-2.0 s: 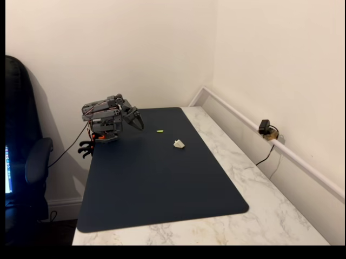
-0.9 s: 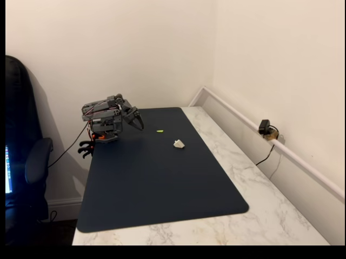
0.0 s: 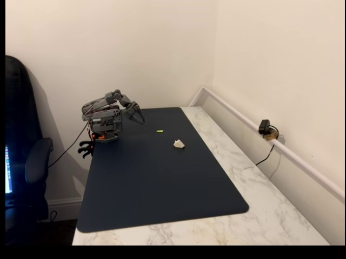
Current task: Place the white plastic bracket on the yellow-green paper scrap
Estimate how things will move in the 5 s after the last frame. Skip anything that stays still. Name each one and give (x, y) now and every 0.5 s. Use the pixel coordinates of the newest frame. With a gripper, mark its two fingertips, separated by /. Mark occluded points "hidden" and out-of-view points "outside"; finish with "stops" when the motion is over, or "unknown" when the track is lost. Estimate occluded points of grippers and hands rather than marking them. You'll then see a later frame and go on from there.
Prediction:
white plastic bracket: (179, 144) (179, 144) (179, 144) (179, 144) (179, 144) (179, 144) (179, 144) (179, 144) (179, 144) (173, 142) (168, 140)
grey robot gripper: (143, 124)/(144, 122) (149, 114)/(151, 113) (154, 112)/(157, 111) (161, 115)/(164, 114) (166, 122)/(171, 121) (172, 131)/(182, 127) (175, 140)/(187, 135) (177, 145)/(188, 140) (177, 147)/(186, 143) (175, 146)/(184, 143) (170, 144)/(181, 141)

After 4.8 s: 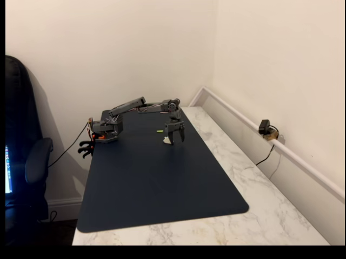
white plastic bracket: (168, 140) (168, 140) (168, 140) (168, 140) (168, 140) (167, 135) (163, 124) (161, 119) (161, 123) (161, 125) (161, 127)
grey robot gripper: (172, 145)/(183, 142) (167, 142)/(179, 139) (163, 141)/(176, 137) (164, 143)/(175, 139) (164, 143)/(172, 140) (163, 138)/(170, 135) (159, 127)/(166, 123) (157, 122)/(163, 119) (158, 126)/(164, 122) (157, 128)/(163, 124) (157, 125)/(165, 120)

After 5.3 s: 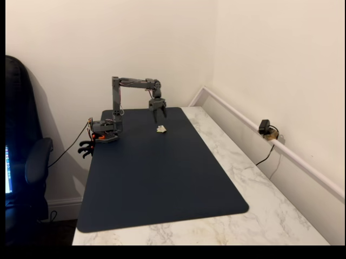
grey robot gripper: (156, 123)/(166, 118) (150, 116)/(151, 114) (151, 117)/(152, 115) (151, 121)/(152, 120) (148, 126)/(149, 125) (145, 129)/(146, 127) stops

